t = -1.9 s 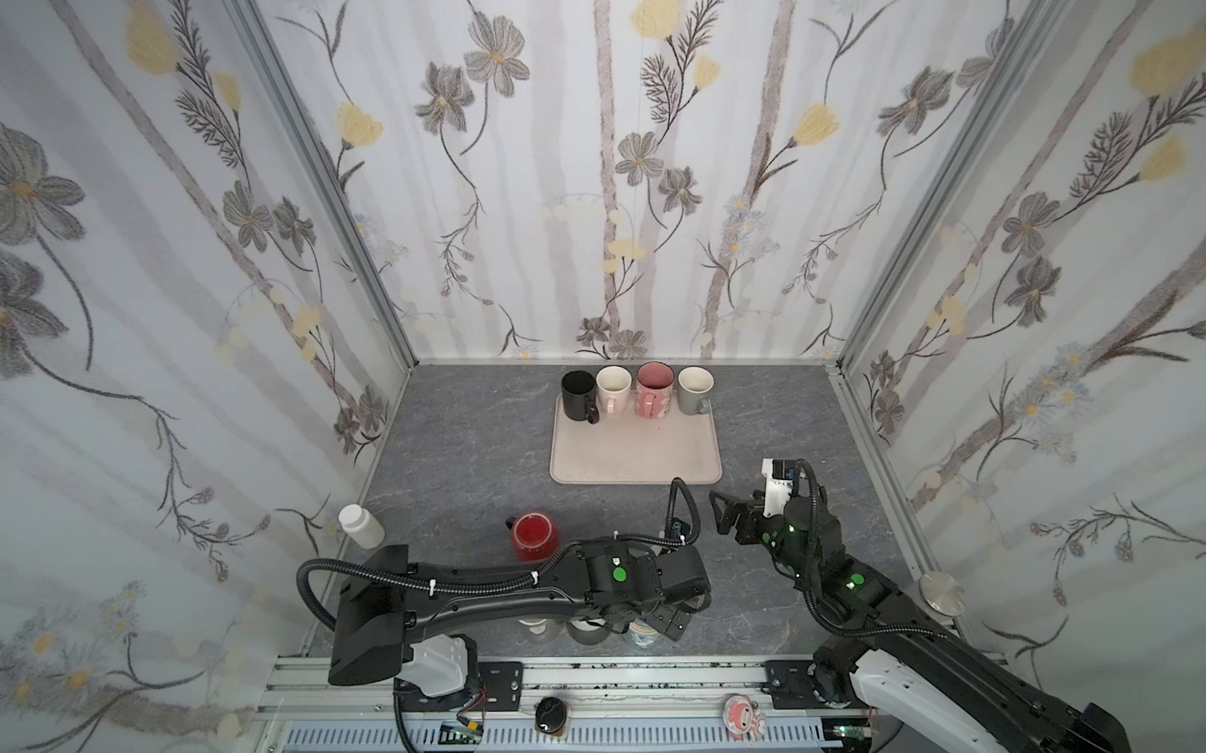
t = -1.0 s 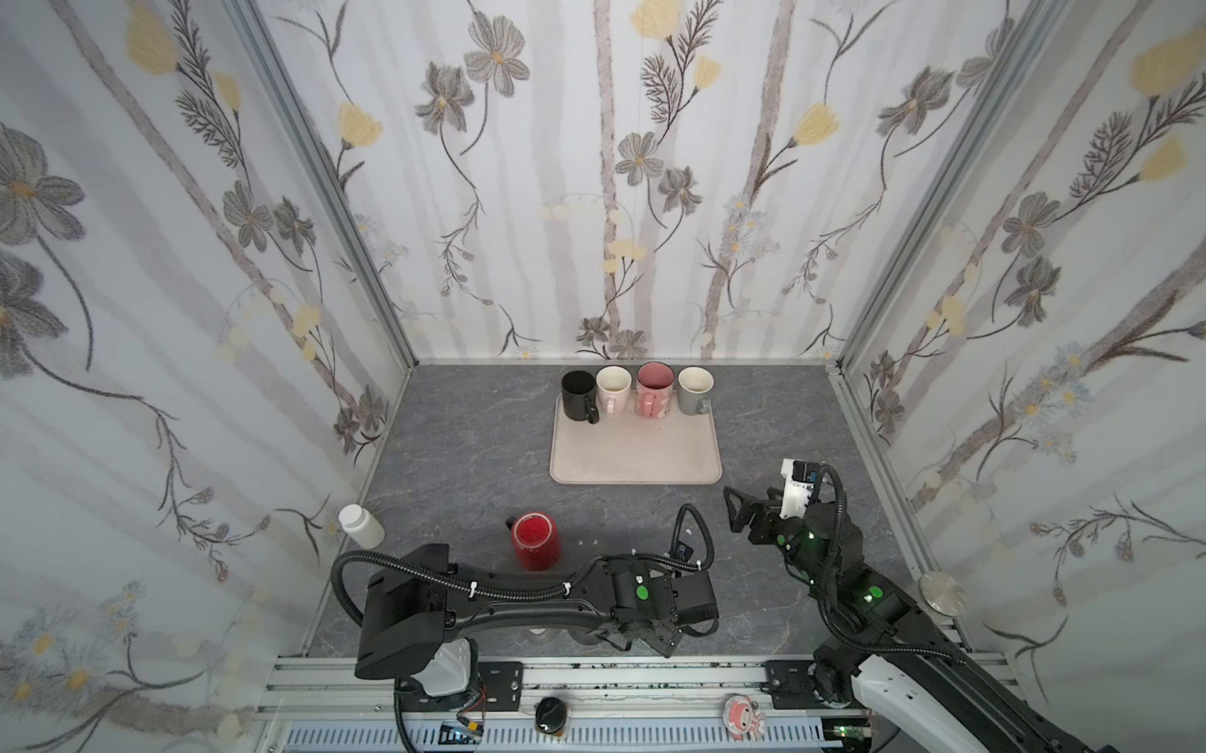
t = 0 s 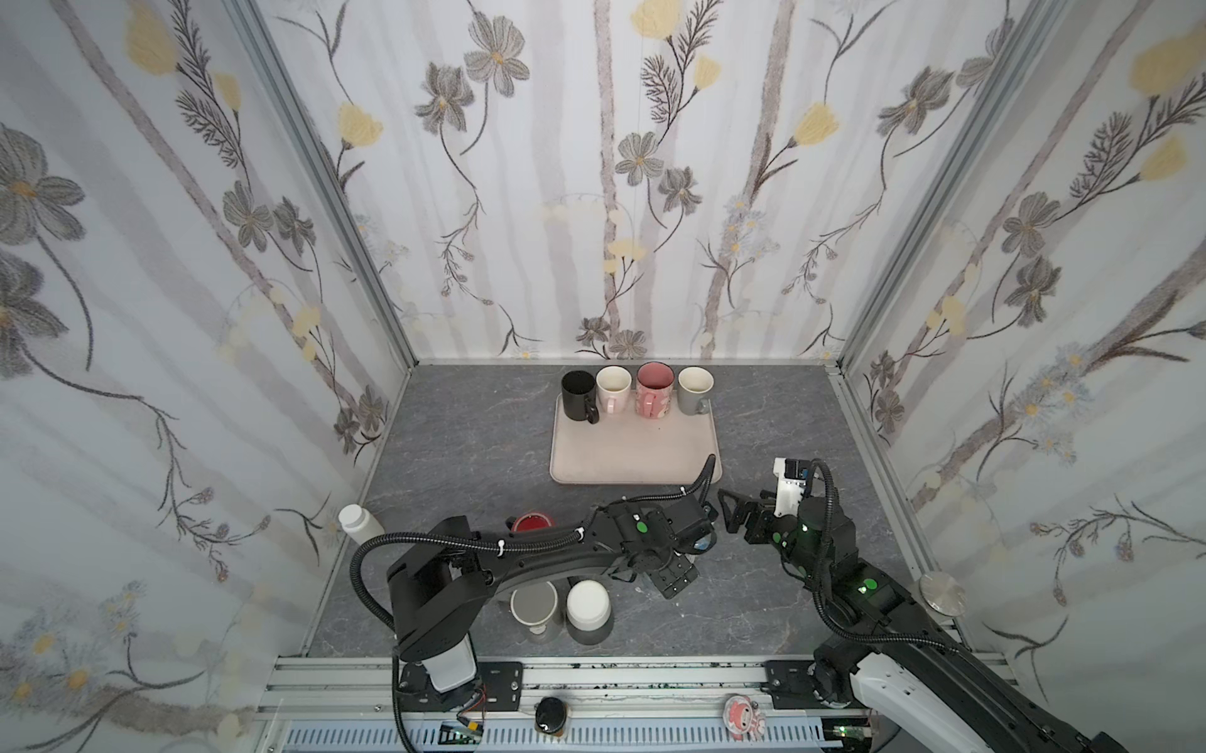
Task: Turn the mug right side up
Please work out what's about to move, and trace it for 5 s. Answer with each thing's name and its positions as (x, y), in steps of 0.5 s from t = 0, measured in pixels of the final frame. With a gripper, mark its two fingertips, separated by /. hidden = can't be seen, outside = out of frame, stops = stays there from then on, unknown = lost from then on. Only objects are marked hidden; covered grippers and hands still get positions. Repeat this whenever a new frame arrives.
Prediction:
blue butterfly mug: (680, 550) (673, 554) (669, 556) (668, 557) (657, 564) (652, 567) (651, 567) (647, 564) (652, 557) (666, 543) (680, 529)
left gripper: (701, 546)/(690, 538) (701, 526)/(681, 522) (685, 496)/(662, 497) (670, 489)/(648, 492) (662, 489)/(641, 492) (650, 477)/(630, 482) (644, 470)/(625, 475) stops
right gripper: (720, 491)/(746, 499) (714, 501)/(740, 502) (707, 506)/(731, 503) (694, 512)/(715, 508) (687, 551)/(706, 543) (672, 579)/(692, 571) (664, 586)/(681, 577) (662, 586)/(673, 578) (666, 579)/(674, 574) (679, 568)/(688, 563) (692, 556)/(701, 552)

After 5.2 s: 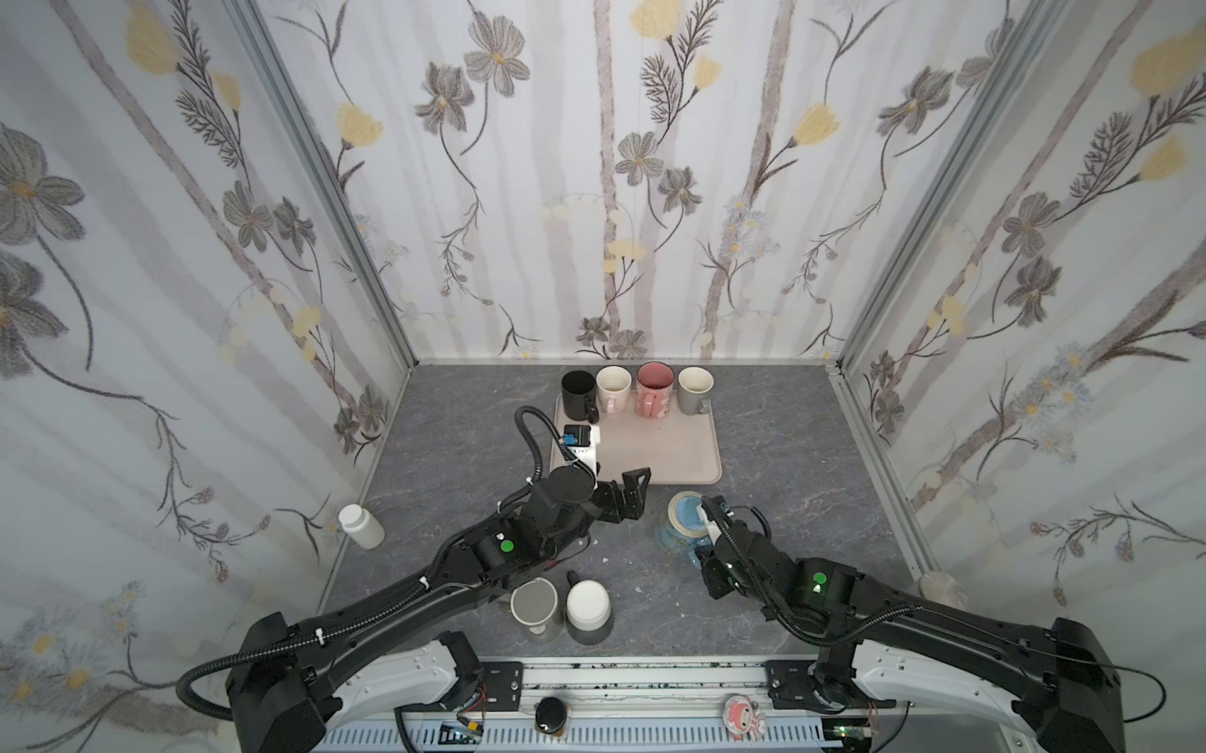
blue butterfly mug: (686, 523) (693, 449) (671, 385) (653, 380) (652, 385) (670, 395) (694, 408) (705, 418) (699, 426) (701, 438) (703, 442)
left gripper: (650, 469)/(626, 473) (644, 455)/(606, 450) (650, 446)/(625, 437) (653, 436)/(636, 426) (649, 427)/(640, 421) (663, 429)/(656, 423) (685, 436)/(678, 432) (704, 445)/(696, 442) (707, 448)/(697, 447) (707, 460)/(696, 458) (694, 457)/(680, 457)
right gripper: (697, 552)/(707, 548) (699, 480)/(708, 476) (676, 419)/(684, 413) (660, 418)/(668, 412) (655, 424)/(664, 417) (687, 433)/(705, 427) (737, 439)/(766, 439) (787, 441)/(820, 449) (807, 447)/(841, 457) (816, 453)/(851, 463) (787, 468)/(821, 474)

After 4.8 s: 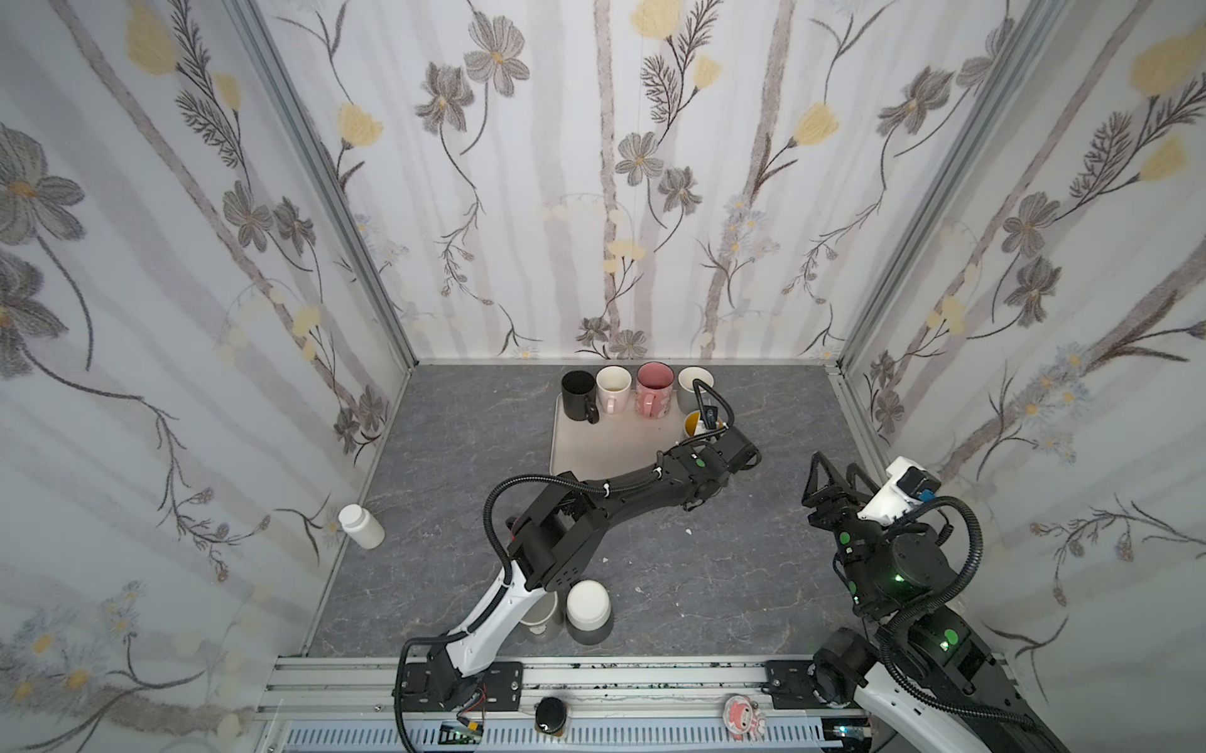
black mug with white base: (588, 610) (588, 610) (588, 610) (588, 610) (590, 608) (597, 603) (616, 586) (641, 558) (655, 535) (659, 532) (666, 540)
left gripper: (709, 463)/(695, 461) (673, 447)/(657, 449) (638, 432)/(618, 438) (612, 433)/(590, 441) (597, 443)/(574, 452) (593, 448)/(570, 457) (592, 451)/(570, 460) (602, 465)/(582, 469) (623, 498)/(610, 489) (635, 524)/(627, 513) (643, 556)/(635, 543)
right gripper: (816, 454)/(852, 465) (743, 491)/(775, 488) (670, 527)/(698, 510) (607, 578)/(630, 551) (586, 601)/(607, 577) (597, 595)/(624, 575) (602, 605)/(635, 574) (638, 576)/(669, 554) (669, 543)/(697, 533) (682, 526)/(712, 526) (690, 525)/(720, 525)

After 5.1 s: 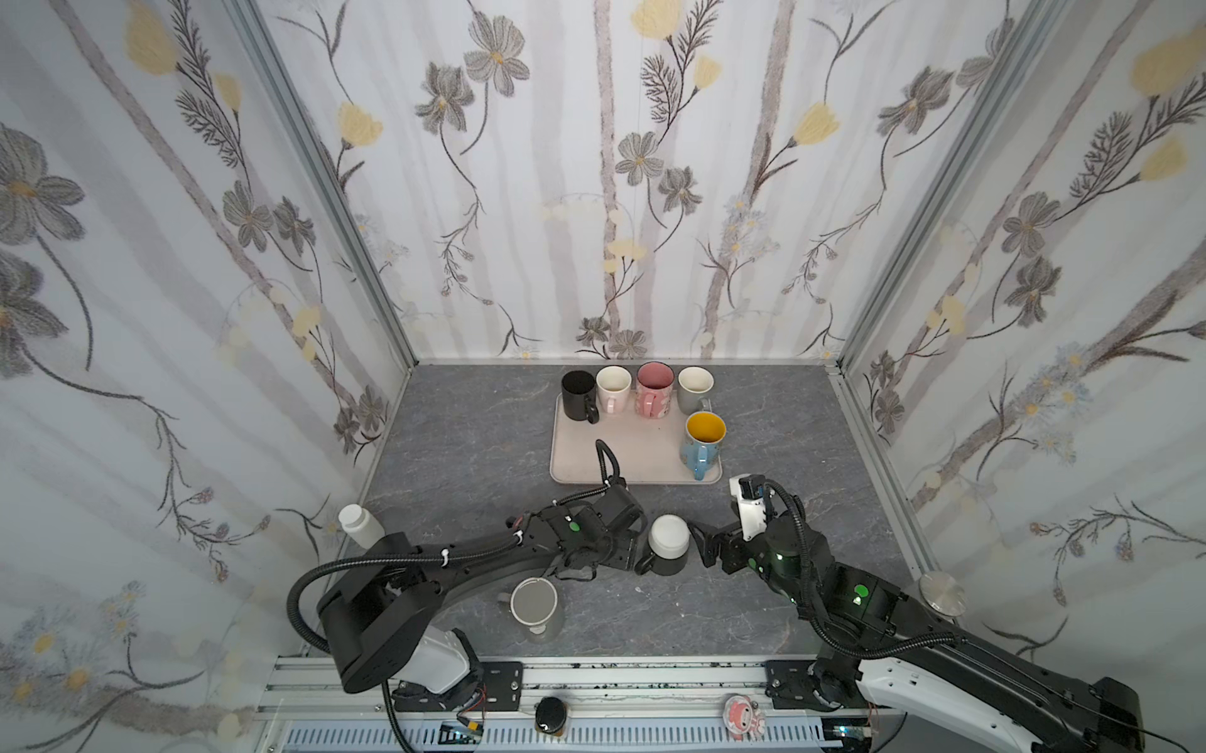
black mug with white base: (667, 542) (668, 541) (670, 539) (669, 535) (663, 501) (641, 422) (654, 413) (668, 419) (673, 418) (668, 421) (662, 424)
left gripper: (644, 563)/(637, 550) (654, 567)/(645, 556) (661, 567)/(652, 560) (665, 563)/(656, 557) (661, 537)/(652, 531) (639, 454)/(629, 450) (657, 447)/(648, 443) (669, 454)/(661, 449) (674, 456)/(664, 449) (657, 456)/(635, 447) (635, 457)/(600, 445)
right gripper: (692, 525)/(722, 525) (700, 517)/(730, 523) (704, 514)/(733, 521) (705, 514)/(733, 521) (697, 516)/(727, 521) (661, 503)/(690, 491) (670, 482)/(681, 464) (674, 471)/(685, 459) (675, 461)/(683, 455) (669, 458)/(677, 453) (662, 456)/(671, 452)

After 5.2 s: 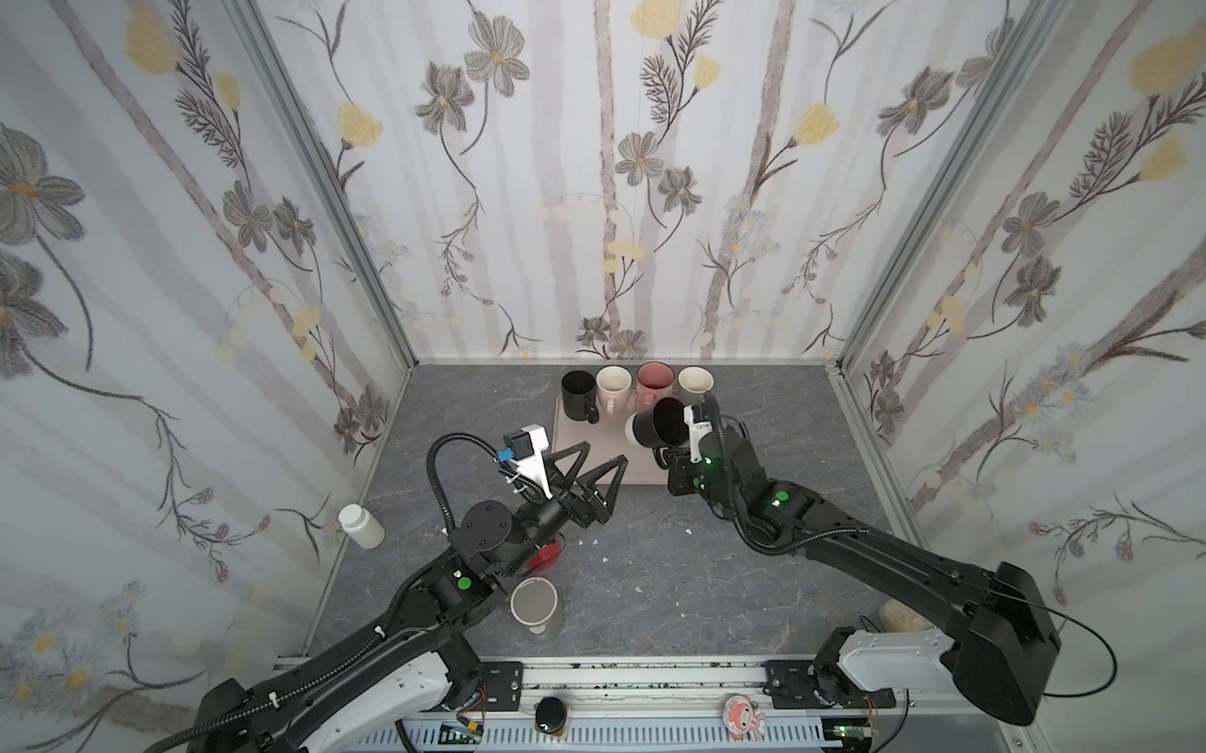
red mug: (535, 540) (535, 540) (535, 540) (535, 540) (535, 540) (535, 540) (535, 540) (535, 540) (536, 540) (566, 536) (615, 549)
left gripper: (626, 457)/(586, 444) (617, 458)/(577, 446) (612, 459)/(571, 448) (612, 459)/(571, 448) (611, 458)/(569, 448) (601, 450)/(554, 452) (545, 463)/(516, 480) (529, 464)/(503, 483) (523, 465)/(498, 484) (530, 465)/(507, 483) (550, 463)/(528, 477)
right gripper: (660, 456)/(669, 452) (659, 464)/(669, 460) (661, 465)/(671, 461) (661, 466)/(673, 461) (652, 472)/(676, 464) (627, 482)/(660, 474) (541, 540)/(569, 520) (521, 550)/(549, 527) (519, 552)/(549, 529) (551, 548)/(582, 528) (603, 564)/(634, 544)

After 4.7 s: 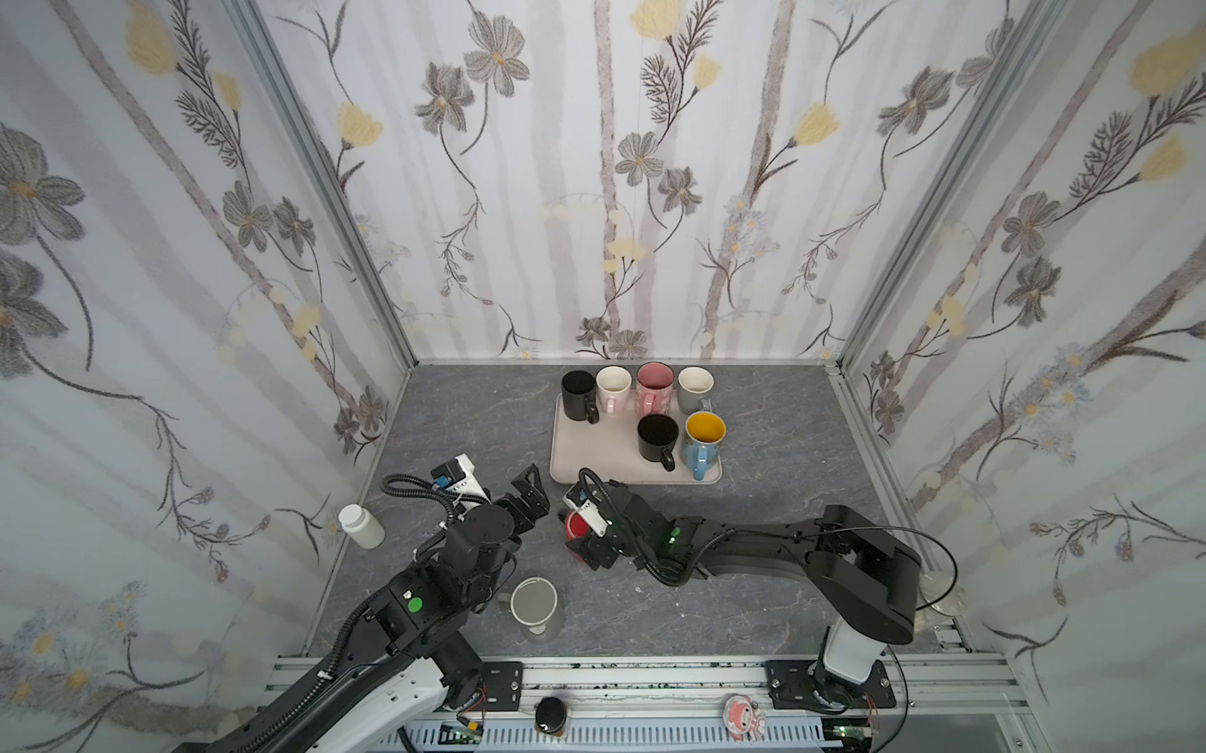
red mug: (586, 533) (635, 559) (650, 556) (683, 533) (693, 525) (700, 531) (709, 539) (712, 540) (712, 540) (711, 540) (694, 512)
left gripper: (535, 465)/(513, 482) (560, 461)/(539, 474) (582, 469)/(561, 476) (629, 493)/(614, 490) (664, 513)/(655, 502) (677, 534)/(670, 523) (689, 553)/(680, 542) (701, 563)/(691, 555) (707, 565)/(698, 559) (707, 565)/(699, 559) (692, 540)/(684, 535)
right gripper: (571, 546)/(603, 527) (624, 576)/(654, 555) (642, 575)/(672, 557) (678, 553)/(710, 543) (695, 535)/(726, 534) (704, 526)/(734, 528) (722, 508)/(746, 516) (732, 500)/(754, 511) (731, 500)/(756, 510) (731, 502)/(756, 512) (723, 486)/(751, 497)

